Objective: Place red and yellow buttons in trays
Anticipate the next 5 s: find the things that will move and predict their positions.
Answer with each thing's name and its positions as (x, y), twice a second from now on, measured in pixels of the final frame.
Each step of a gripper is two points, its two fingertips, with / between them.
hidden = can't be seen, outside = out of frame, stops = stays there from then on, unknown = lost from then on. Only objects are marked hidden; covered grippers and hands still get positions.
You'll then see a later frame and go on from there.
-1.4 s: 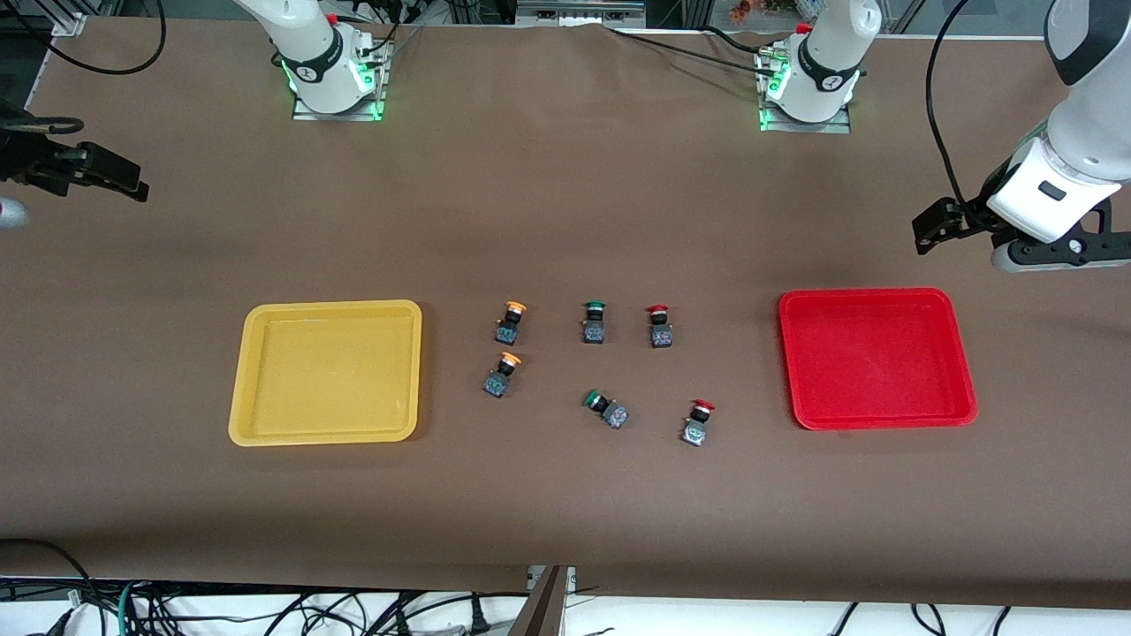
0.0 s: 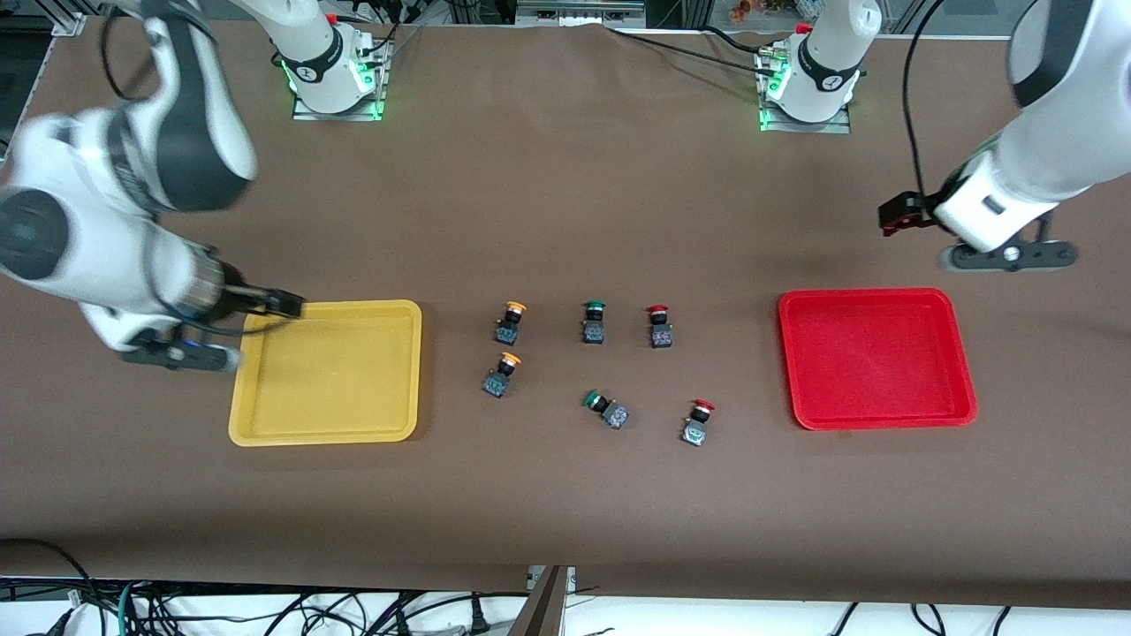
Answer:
yellow push button: (509, 322) (509, 322) (509, 322) (509, 322) (446, 330) (334, 351) (298, 358) (288, 360) stops
red push button: (659, 325) (659, 325) hidden hidden hidden hidden hidden (864, 337) hidden hidden hidden
robot's left gripper: (887, 228)/(955, 225) (755, 296)/(809, 294) (637, 325)/(681, 313) (646, 333)/(689, 323) (657, 333)/(676, 329) (757, 318)/(780, 316) (865, 329)/(884, 336) (834, 338)/(879, 361) (726, 377)/(772, 405) (688, 427)/(732, 454) (687, 417)/(729, 442)
robot's right gripper: (234, 306)/(293, 312) (381, 342)/(430, 358) (473, 325)/(515, 343) (487, 328)/(514, 340) (452, 336)/(471, 344) (311, 364)/(331, 370) (269, 365)/(295, 372) (352, 365)/(398, 381) (454, 363)/(492, 390) (471, 372)/(507, 397) (477, 378)/(493, 389)

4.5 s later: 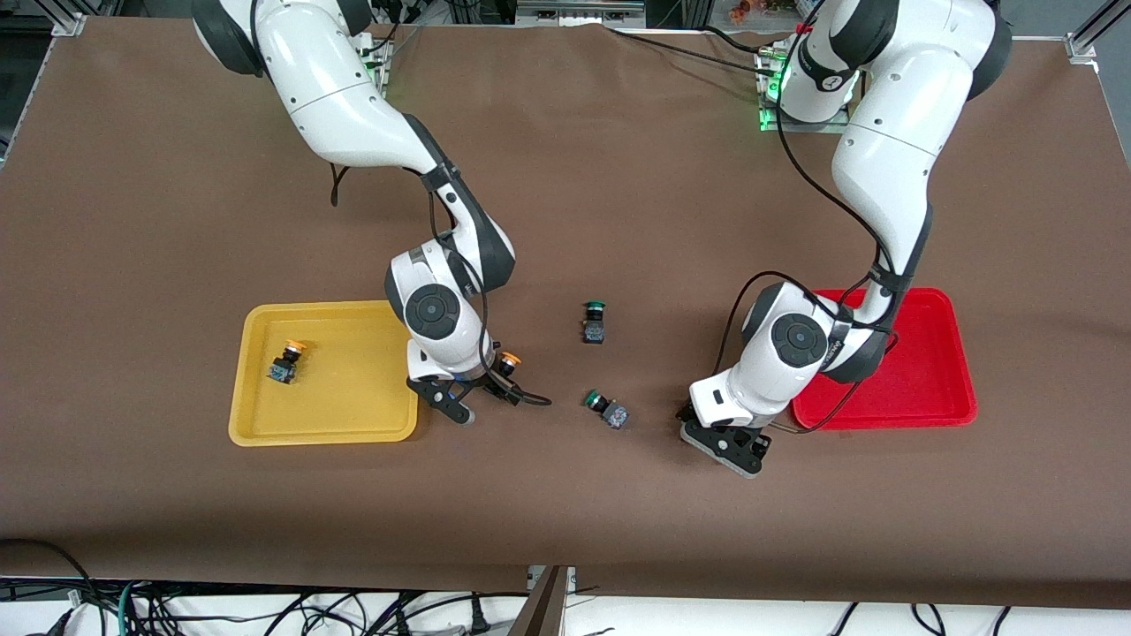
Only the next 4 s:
yellow push button: (502, 373) (487, 366) (362, 367) (361, 359) stops
robot's left gripper: (689, 428)/(732, 454) (687, 416)/(729, 442) (687, 417)/(718, 435) (718, 409)/(738, 420) (848, 362)/(869, 375) (852, 367)/(874, 388) (868, 348)/(915, 378) (927, 269)/(996, 284) (962, 260)/(1036, 264)
robot's right gripper: (471, 372)/(507, 397) (474, 377)/(490, 387) (350, 380)/(371, 385) (345, 367)/(365, 370) (312, 365)/(359, 374) (216, 322)/(277, 328) (120, 241)/(192, 250) (58, 187)/(134, 197) (77, 188)/(152, 196)

